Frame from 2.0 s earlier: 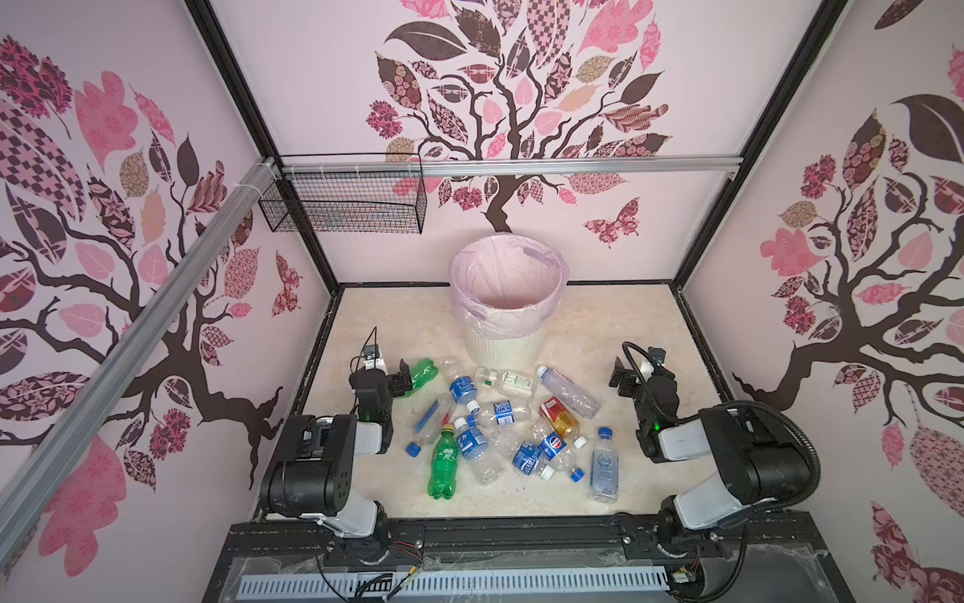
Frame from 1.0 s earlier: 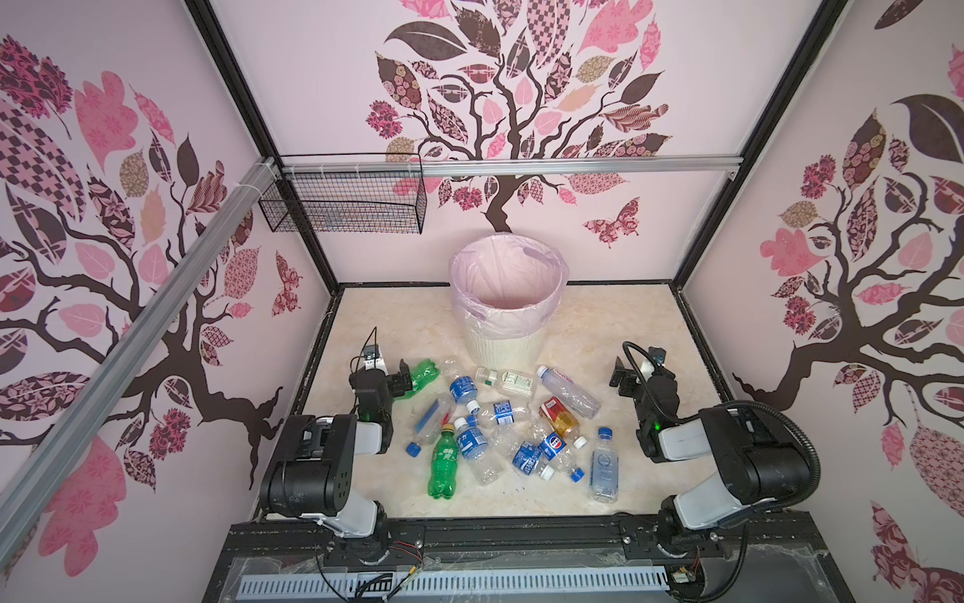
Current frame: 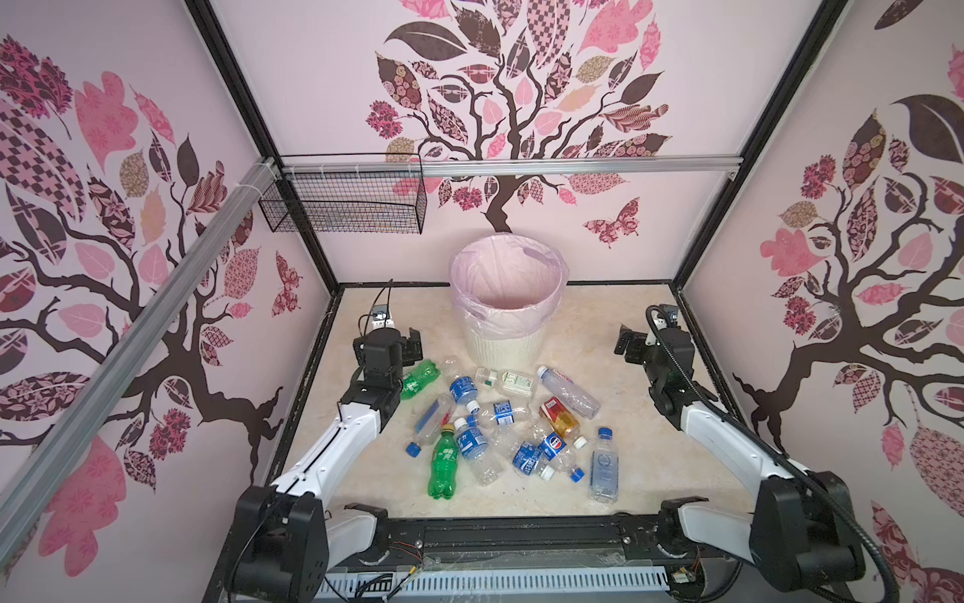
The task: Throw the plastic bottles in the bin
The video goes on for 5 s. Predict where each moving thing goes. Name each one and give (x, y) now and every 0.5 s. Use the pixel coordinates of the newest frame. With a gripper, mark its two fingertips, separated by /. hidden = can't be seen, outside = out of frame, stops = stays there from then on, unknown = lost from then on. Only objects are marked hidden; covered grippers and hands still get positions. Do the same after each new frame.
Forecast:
clear bottle with white cap: (568, 392) (568, 392) (568, 392) (568, 392) (572, 388) (589, 378) (607, 344) (615, 301) (557, 296) (503, 297) hidden
robot's left gripper: (369, 334)/(409, 329) (369, 350)/(412, 350) (380, 358)/(421, 360) (376, 366)/(419, 370) (377, 367)/(420, 371) (378, 369)/(419, 371) (381, 371)/(422, 373) (382, 372)/(423, 374) (378, 373)/(420, 376) (376, 362)/(417, 365) (382, 369)/(420, 375)
robot's right gripper: (621, 327)/(660, 333) (581, 348)/(614, 348) (560, 399)/(586, 391) (560, 400)/(583, 392) (563, 393)/(580, 387) (581, 383)/(598, 381) (597, 349)/(616, 348) (606, 321)/(624, 314) (510, 246)/(534, 239) (545, 267)/(577, 254) (587, 349)/(622, 340)

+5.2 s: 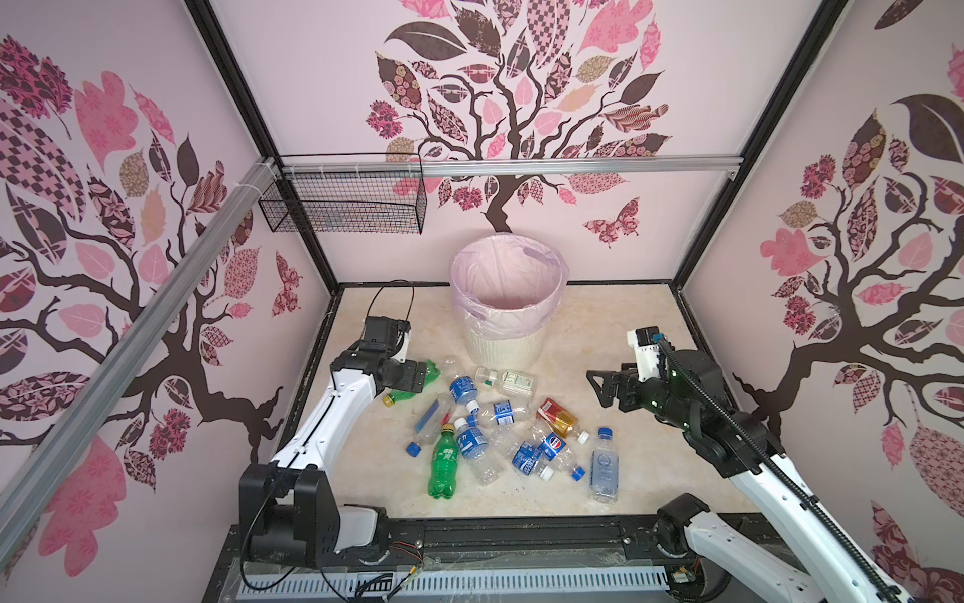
green bottle with yellow cap: (413, 380) (413, 383) (413, 384) (410, 387) (390, 367) (399, 321) (465, 285) hidden hidden hidden hidden
robot's left gripper: (385, 369)/(421, 376) (397, 368)/(427, 376) (401, 377)/(428, 385) (402, 379)/(423, 384) (377, 358)/(399, 359) (372, 341)/(397, 341) (459, 226)/(485, 229) (417, 259)/(450, 259) (390, 340)/(426, 340) (389, 379)/(424, 378) (391, 382)/(426, 381)
robot's right gripper: (588, 373)/(621, 366) (588, 386)/(621, 379) (587, 390)/(619, 381) (586, 391)/(618, 383) (587, 391)/(618, 384) (586, 392)/(618, 385) (589, 392)/(622, 385) (588, 393)/(621, 387) (581, 405)/(611, 400) (569, 412)/(597, 410) (557, 419)/(585, 416)

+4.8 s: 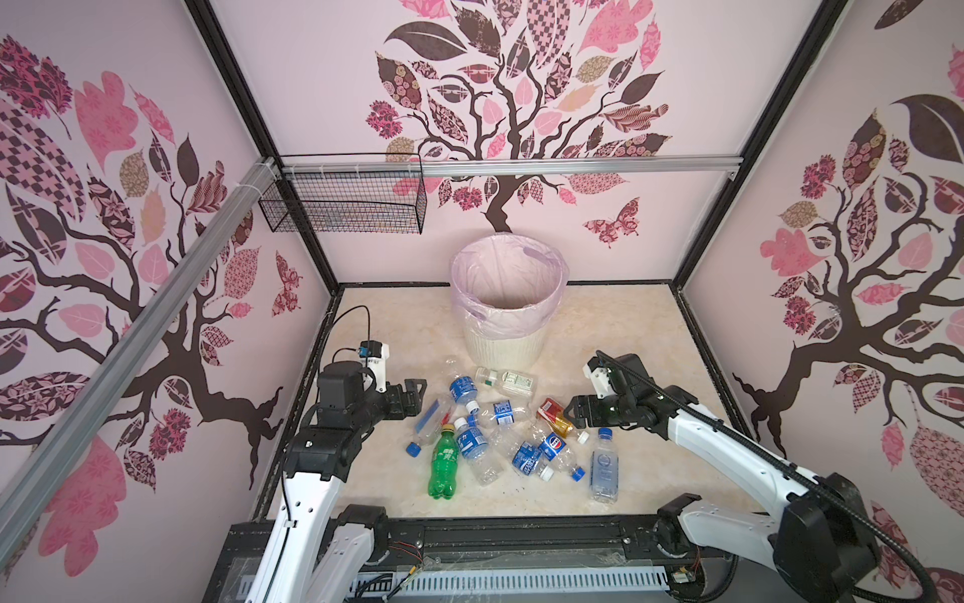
red and amber bottle: (560, 419) (563, 412) (567, 402) (573, 376) (588, 306) hidden hidden hidden hidden hidden hidden
robot's left gripper: (390, 384)/(425, 383) (391, 384)/(426, 383) (391, 385)/(426, 383) (394, 390)/(427, 387) (395, 392)/(428, 388) (395, 393)/(428, 389) (394, 389)/(429, 387) (401, 393)/(435, 396) (409, 404)/(442, 407) (418, 405)/(449, 406) (426, 419)/(453, 419)
robot's right gripper: (564, 415)/(591, 413) (549, 420)/(576, 414) (552, 417)/(573, 412) (564, 384)/(585, 380) (588, 317)/(610, 312) (503, 270)/(535, 264) (548, 289)/(585, 278) (584, 361)/(623, 354) (588, 390)/(625, 387) stops

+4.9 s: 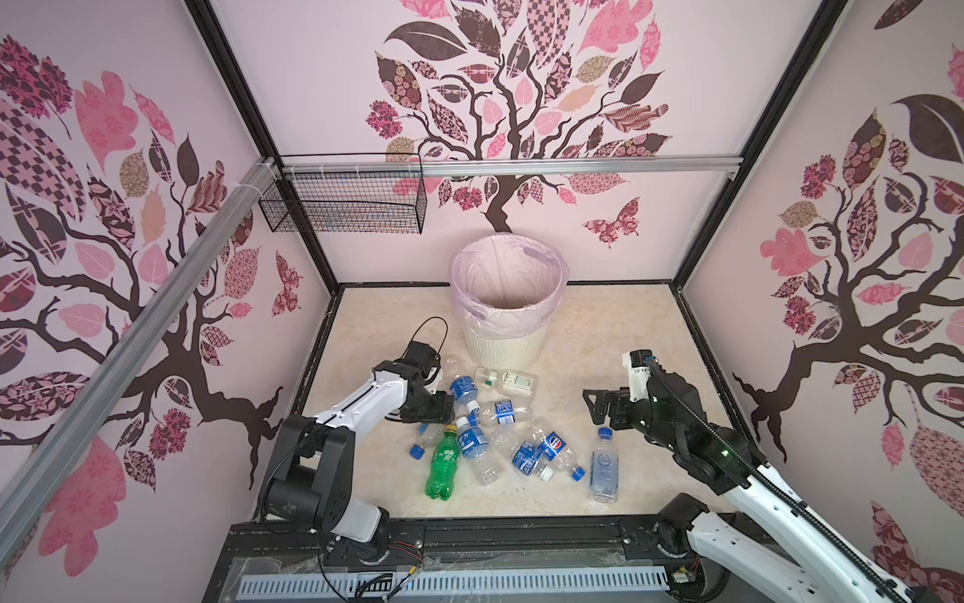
clear square bottle with blue cap: (431, 425) (429, 427) (411, 398) (398, 377) hidden hidden hidden hidden hidden hidden hidden
pale blue bottle with blue cap: (604, 466) (604, 466) (604, 466) (604, 466) (604, 466) (604, 466) (604, 466) (604, 466) (604, 466) (604, 463) (607, 409)
robot's left gripper: (425, 417)/(453, 417) (422, 421)/(442, 421) (408, 408)/(426, 407) (388, 354)/(409, 352) (442, 251)/(460, 250) (449, 268)/(480, 266) (398, 335)/(435, 334) (392, 381)/(429, 380) (392, 384)/(428, 383) stops
robot's right gripper: (584, 392)/(620, 390) (585, 392)/(621, 389) (585, 393)/(621, 389) (579, 399)/(615, 395) (580, 399)/(615, 395) (579, 399)/(614, 396) (586, 403)/(625, 403) (589, 429)/(629, 434) (592, 459)/(625, 468) (593, 457)/(613, 464) (596, 405)/(614, 410)

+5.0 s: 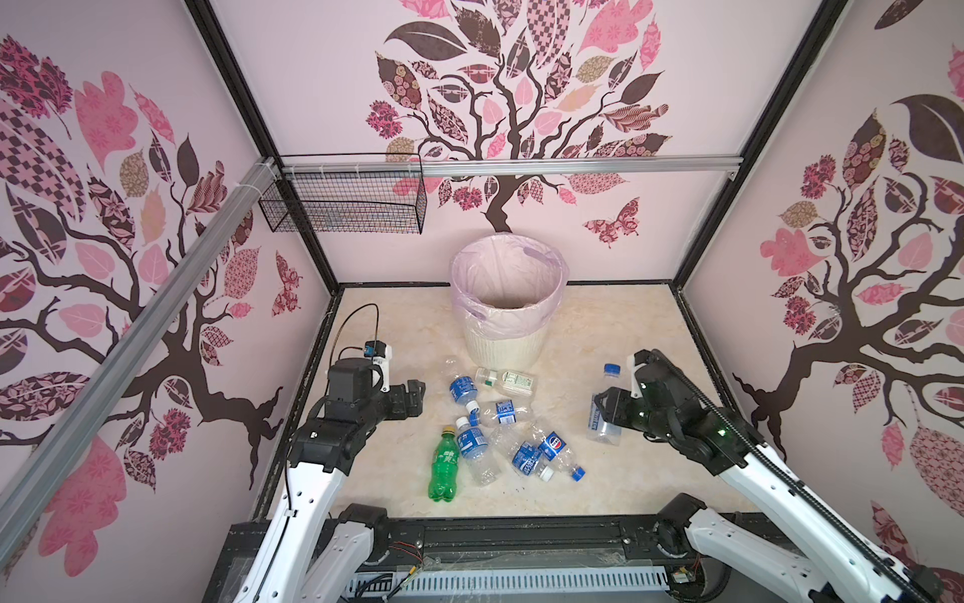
pale blue bottle with blue cap: (607, 406) (610, 323) (544, 247) hidden hidden hidden hidden hidden hidden hidden hidden
green 7up bottle: (444, 466) (444, 466) (444, 466) (444, 466) (444, 466) (444, 466) (444, 466) (444, 466) (443, 467) (441, 466) (432, 416)
robot's left gripper: (386, 387)/(424, 386) (384, 389)/(422, 388) (380, 390)/(419, 389) (384, 388)/(422, 387) (393, 391)/(428, 388) (405, 408)/(441, 405) (419, 432)/(455, 432) (422, 458)/(453, 456) (432, 470)/(459, 469) (435, 470)/(457, 469) (420, 426)/(444, 425)
robot's right gripper: (596, 398)/(614, 403) (598, 318)/(614, 317) (500, 239)/(532, 238) (549, 275)/(586, 270) (578, 341)/(615, 336) (588, 373)/(625, 369) (586, 388)/(623, 385) (585, 394)/(621, 391) stops

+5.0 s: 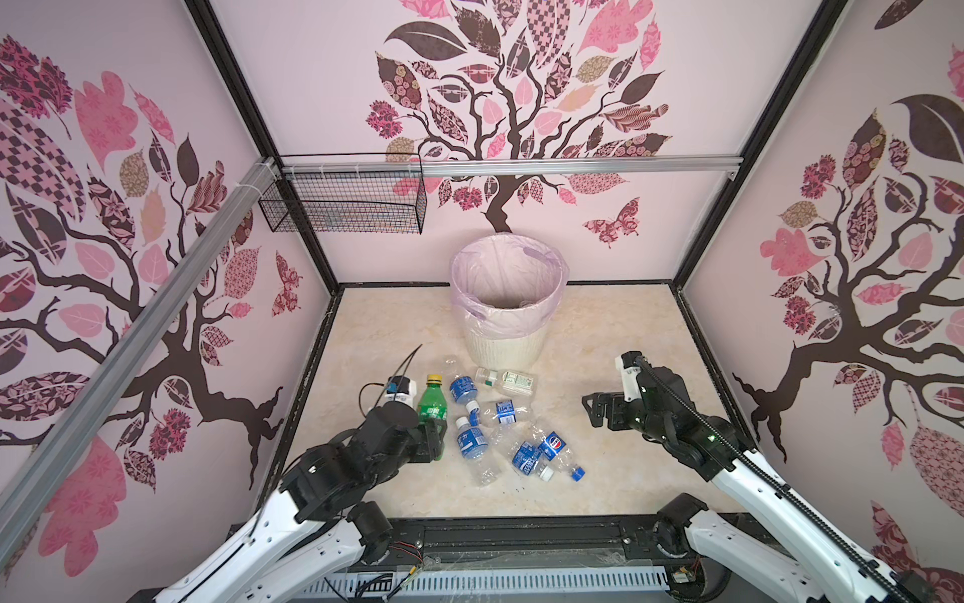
green 7up bottle: (432, 416) (388, 363) (471, 250) (512, 287) (516, 293) (519, 298) stops
pepsi bottle with blue cap: (556, 449) (556, 449) (556, 449) (556, 449) (556, 449) (556, 449) (557, 449) (560, 448) (568, 442) (579, 431) (589, 409)
robot's left gripper: (420, 426)/(444, 425) (376, 372)/(403, 373) (459, 250)/(495, 252) (461, 272)/(497, 274) (401, 318)/(441, 320) (396, 381)/(434, 383) (397, 394)/(435, 396) stops
robot's right gripper: (583, 399)/(619, 397) (582, 400)/(618, 398) (583, 399)/(619, 397) (582, 400)/(618, 398) (568, 419)/(600, 414) (557, 431)/(584, 426) (547, 440)/(573, 434) (544, 453)/(569, 447) (554, 444)/(574, 440) (565, 434)/(584, 431) (578, 395)/(598, 392)

